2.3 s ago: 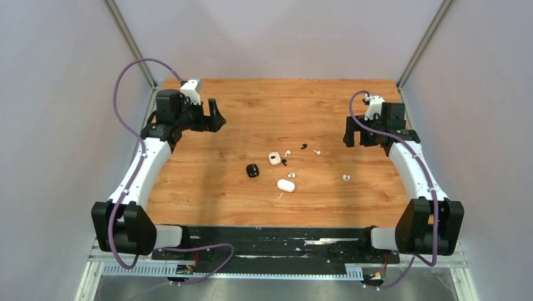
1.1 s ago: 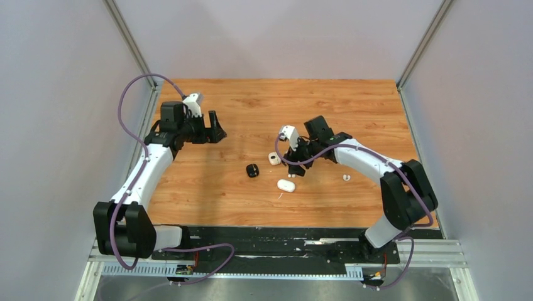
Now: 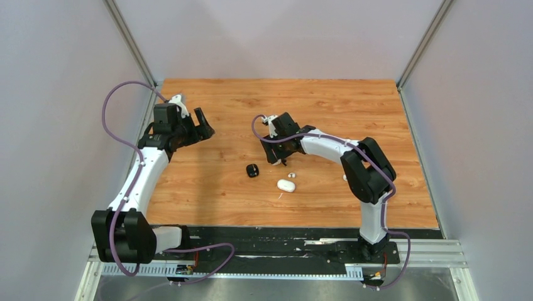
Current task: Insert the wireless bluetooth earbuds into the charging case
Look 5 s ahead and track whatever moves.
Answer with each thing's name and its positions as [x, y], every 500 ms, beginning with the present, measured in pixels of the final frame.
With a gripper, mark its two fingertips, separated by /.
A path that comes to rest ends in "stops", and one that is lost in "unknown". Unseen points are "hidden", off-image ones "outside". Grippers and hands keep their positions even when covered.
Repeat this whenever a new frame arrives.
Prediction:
cream earbud charging case: [274, 158] hidden hidden [267, 124] [267, 124] [266, 124] [267, 123] [267, 129] [266, 135] [264, 140] [262, 140]
robot's left gripper: [194, 137]/[212, 131] [195, 140]/[213, 132] [204, 139]/[220, 132] [245, 124]/[253, 129] [259, 125]/[265, 130] [265, 124]/[269, 128] [267, 127]/[268, 129] [267, 128]/[268, 131] [264, 136]/[264, 140] [264, 141]/[264, 145] [264, 141]/[265, 145]
robot's right gripper: [269, 161]/[280, 155] [270, 164]/[281, 158] [274, 163]/[281, 156] [274, 135]/[278, 123] [269, 133]/[272, 122] [268, 135]/[271, 123] [268, 134]/[271, 122] [271, 134]/[280, 110] [275, 147]/[278, 130] [271, 145]/[272, 130] [267, 144]/[269, 130]

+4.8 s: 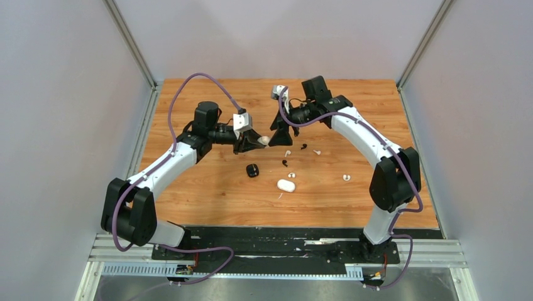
cream earbud charging case: [263, 141] [263, 137] [265, 133] [266, 130] [267, 130] [269, 131] [269, 130] [269, 130] [269, 129] [268, 131] [268, 137]
robot's left gripper: [264, 141]/[265, 146] [265, 138]/[265, 143] [264, 133]/[265, 137] [264, 132]/[265, 137] [266, 133]/[267, 137] [267, 134]/[268, 138] [268, 133]/[269, 137] [268, 133]/[269, 136] [266, 131]/[269, 135] [256, 121]/[265, 130] [258, 124]/[265, 128]
robot's right gripper: [269, 144]/[270, 130] [268, 145]/[270, 132] [271, 137]/[273, 127] [274, 132]/[277, 125] [275, 129]/[278, 122] [273, 128]/[274, 122] [273, 130]/[275, 124] [274, 128]/[274, 127] [274, 126]/[274, 125] [275, 126]/[275, 125] [271, 131]/[271, 129]

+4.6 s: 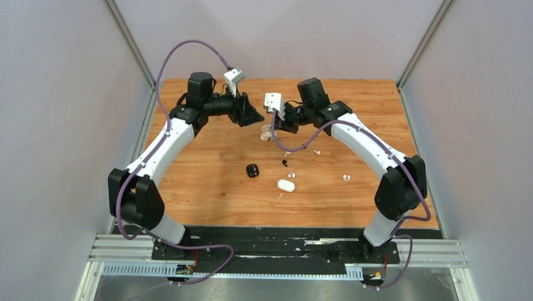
cream earbud charging case: [266, 133] [268, 139] [267, 141] [267, 141] [268, 141] [267, 142] [263, 147] [263, 146] [260, 144] [257, 142] [256, 142]
robot's left gripper: [256, 111]/[264, 119] [258, 128]/[265, 131] [263, 132]/[266, 133] [265, 133]/[267, 133] [266, 134]/[267, 134] [265, 135]/[266, 135] [261, 142]/[262, 143] [260, 140]/[261, 142] [258, 139]/[258, 141] [254, 137]/[255, 138] [253, 136]/[254, 138]
robot's right gripper: [273, 127]/[273, 126] [271, 131]/[271, 130] [269, 134]/[269, 132] [269, 133]/[269, 132] [269, 133]/[269, 132] [270, 135]/[272, 123] [320, 147]/[326, 141] [331, 163]/[336, 156] [318, 149]/[319, 144] [298, 146]/[299, 140] [292, 151]/[293, 144]

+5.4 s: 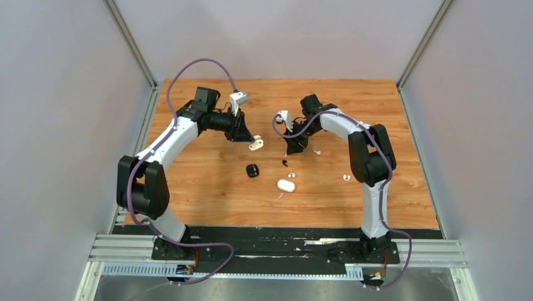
cream earbud charging case: [256, 143] [256, 144] [256, 144] [256, 142] [256, 140] [258, 134] [261, 128] [262, 125] [263, 122] stops
robot's left gripper: [253, 138]/[254, 139] [252, 139]/[253, 140] [252, 139]/[253, 140] [252, 139]/[253, 140] [251, 135]/[252, 136] [257, 128]/[259, 129] [260, 124]/[262, 125] [260, 122]/[262, 122] [260, 120]/[261, 120] stops
robot's right gripper: [288, 153]/[289, 146] [288, 153]/[289, 148] [288, 155]/[289, 150] [288, 153]/[288, 151] [290, 142]/[290, 140] [268, 132]/[267, 129] [261, 128]/[261, 125] stops

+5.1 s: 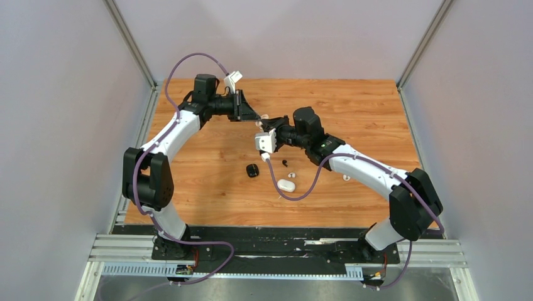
cream earbud charging case: [262, 120] [262, 120] [262, 120] [260, 129] [254, 138] [242, 130] [237, 126] [238, 127] [239, 128] [240, 131] [246, 113]
black earbud case: [252, 170] [252, 170] [252, 170] [252, 170] [252, 173] [252, 188] [252, 195] stops
robot's left gripper: [259, 118]/[260, 118] [259, 118]/[260, 118] [259, 119]/[259, 119] [260, 118]/[260, 118] [261, 117]/[261, 117] [254, 122]/[254, 122] [231, 123]/[242, 124] [230, 119]/[242, 120] [236, 124]/[246, 125] [237, 126]/[245, 128] [247, 104]/[254, 104]
robot's right gripper: [262, 126]/[261, 123] [261, 126]/[261, 121] [261, 126]/[261, 122] [264, 126]/[264, 122] [270, 134]/[270, 127] [278, 132]/[279, 125] [297, 135]/[301, 130] [298, 140]/[303, 135] [298, 140]/[304, 135] [297, 140]/[303, 135] [290, 125]/[296, 120]

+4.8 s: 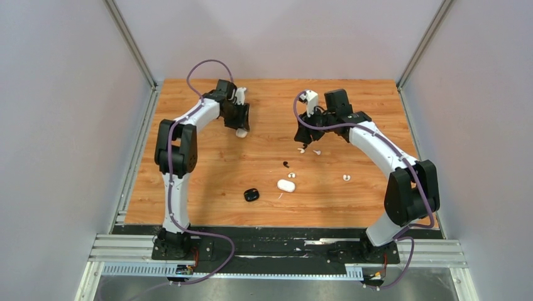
cream earbud charging case: [242, 132] [252, 92] [251, 93] [249, 93] [249, 91] [254, 95] [264, 105] [264, 107] [263, 97] [262, 95] [258, 90]
robot's left gripper: [240, 128]/[248, 129] [250, 87]/[256, 84] [249, 90]/[254, 84] [248, 91]/[253, 85] [247, 91]/[252, 85] [246, 91]/[251, 84] [235, 85]/[243, 75] [261, 114]/[265, 104] [262, 109]/[264, 105] [263, 106]/[264, 104] [256, 99]/[257, 98]
robot's right gripper: [295, 139]/[301, 133] [281, 117]/[289, 111] [255, 103]/[266, 98] [253, 98]/[263, 95] [249, 96]/[257, 94] [252, 95]/[254, 94] [274, 111]/[276, 108] [269, 101]/[270, 100] [268, 99]/[269, 97] [268, 99]/[269, 97] [269, 107]/[274, 97]

